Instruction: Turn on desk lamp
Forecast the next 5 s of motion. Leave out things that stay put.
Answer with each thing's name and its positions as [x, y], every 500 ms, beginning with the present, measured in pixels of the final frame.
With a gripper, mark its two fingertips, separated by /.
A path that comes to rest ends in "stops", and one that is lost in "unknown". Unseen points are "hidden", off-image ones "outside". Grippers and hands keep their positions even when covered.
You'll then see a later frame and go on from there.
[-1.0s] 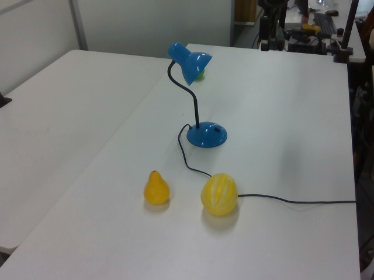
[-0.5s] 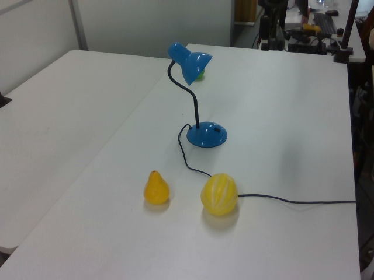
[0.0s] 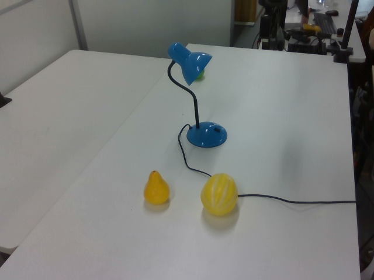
robot gripper: [265, 49]/[265, 38] [267, 48]/[266, 43] [266, 52]/[266, 49] [251, 80]/[252, 78] [231, 108]/[232, 106] [218, 121]/[219, 119] [215, 126]/[215, 124] stops

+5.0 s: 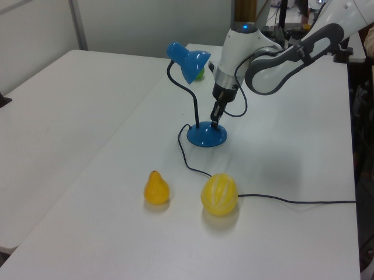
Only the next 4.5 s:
robot gripper: [214, 128]/[214, 126] [214, 128]/[214, 126] [214, 128]/[214, 126] [214, 128]/[214, 126] [213, 128]/[214, 126] [213, 128]/[214, 127] [225, 122]/[226, 120] [246, 106]/[246, 104] [264, 76]/[265, 75] [277, 54]/[277, 53]

